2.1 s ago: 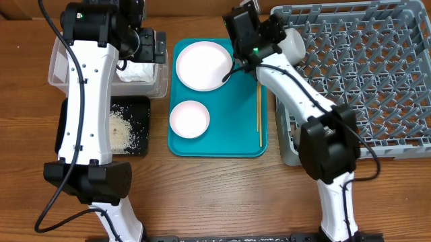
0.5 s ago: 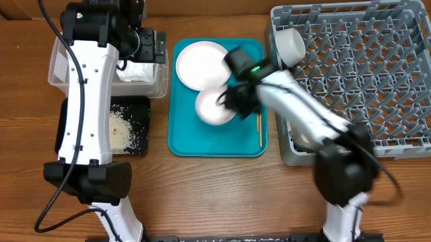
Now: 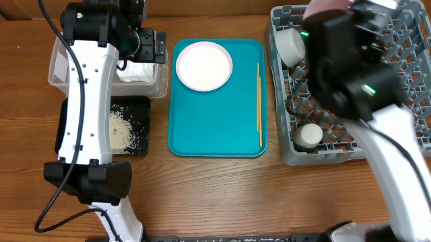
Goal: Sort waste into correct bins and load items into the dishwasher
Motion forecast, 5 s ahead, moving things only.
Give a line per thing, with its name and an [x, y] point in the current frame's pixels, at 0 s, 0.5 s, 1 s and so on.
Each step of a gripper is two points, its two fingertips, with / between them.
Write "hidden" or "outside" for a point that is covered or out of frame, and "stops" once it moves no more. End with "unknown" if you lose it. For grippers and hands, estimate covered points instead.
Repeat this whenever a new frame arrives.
small pink bowl: [327, 13] [319, 55] [312, 69] [305, 82] [299, 93] stops
pink plate: [204, 66] [204, 66] [204, 66] [204, 66] [204, 66] [204, 66] [204, 66] [204, 67] [203, 71] [233, 28] hidden
robot's right gripper: [360, 38]/[360, 38] [332, 58]/[332, 58] [332, 69]/[332, 69] [316, 75]/[323, 75] [273, 66]/[304, 66] [215, 50]/[240, 58] [224, 75]/[235, 81] [225, 78]/[232, 82] [231, 82]/[231, 82] [274, 25]/[274, 25] [374, 10]/[375, 10]

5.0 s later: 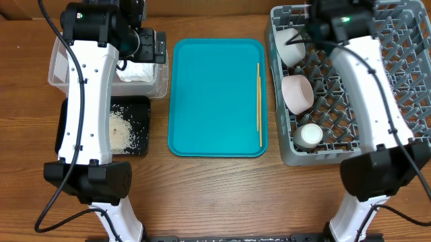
pink plate: hidden [338, 30] [333, 35] [331, 38] stops
wooden chopstick: [258, 97] [258, 97] [258, 97] [258, 97] [258, 97] [258, 97] [256, 97] [254, 97] [249, 97] stops
robot's right gripper: [374, 10]/[375, 10] [367, 21]/[368, 21] [344, 33]/[359, 31] [330, 14]/[371, 19] [244, 52]/[268, 54] [239, 100]/[258, 98] [245, 105]/[261, 104] [246, 107]/[260, 106] [242, 97]/[257, 96] stops

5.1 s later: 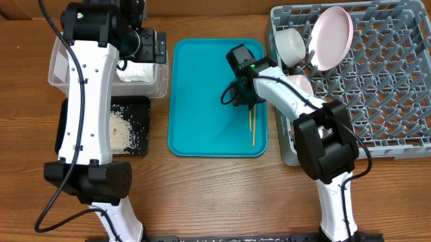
wooden chopstick: [250, 97] [246, 98] [280, 89] [314, 80] [340, 89] [340, 110] [337, 114] stops
robot's right gripper: [240, 99]/[254, 98] [249, 101]/[249, 101] [247, 76]/[247, 76] [310, 62]/[310, 62] [343, 93]/[343, 93] [341, 110]/[347, 110] [315, 85]/[333, 85] [268, 72]/[282, 71] [253, 97]/[265, 95] [253, 102]/[265, 99] [252, 106]/[264, 104]

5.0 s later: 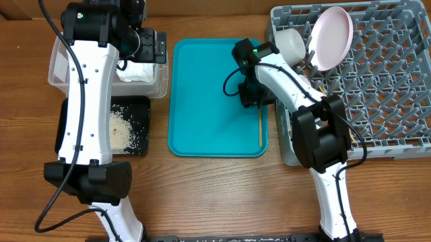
wooden chopstick: [260, 112] [256, 112] [258, 114] [256, 77] [306, 86] [328, 113] [338, 104] [329, 112] [321, 119] stops
robot's right gripper: [253, 106]/[264, 104] [255, 107]/[257, 107] [259, 110]/[259, 110] [257, 72]/[257, 72] [316, 80]/[316, 79] [329, 103]/[329, 103] [338, 90]/[340, 90] [326, 94]/[350, 93] [319, 90]/[348, 90] [312, 66]/[353, 64] [310, 61]/[351, 62]

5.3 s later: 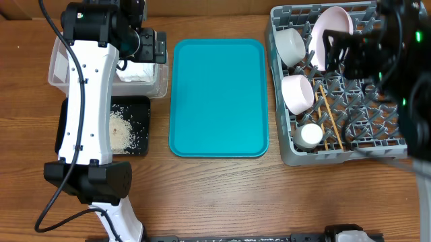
robot's left gripper: [125, 55]/[162, 54] [125, 55]/[163, 54] [125, 55]/[163, 54] [125, 55]/[163, 54] [125, 55]/[163, 54] [125, 55]/[163, 54] [128, 26]/[167, 26] outside [104, 88]/[146, 91] [109, 126]/[150, 128] [114, 137]/[152, 138]
robot's right gripper: [325, 37]/[371, 35] [318, 96]/[359, 91] [311, 130]/[348, 124] [305, 138]/[340, 133] [303, 139]/[336, 134] stops

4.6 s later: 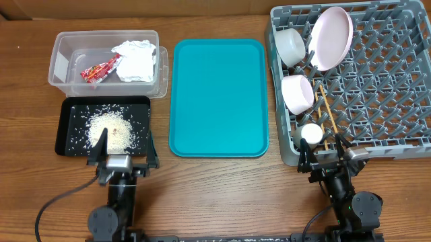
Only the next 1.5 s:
robot's left gripper: [108, 129]/[149, 131] [116, 139]/[154, 141] stops

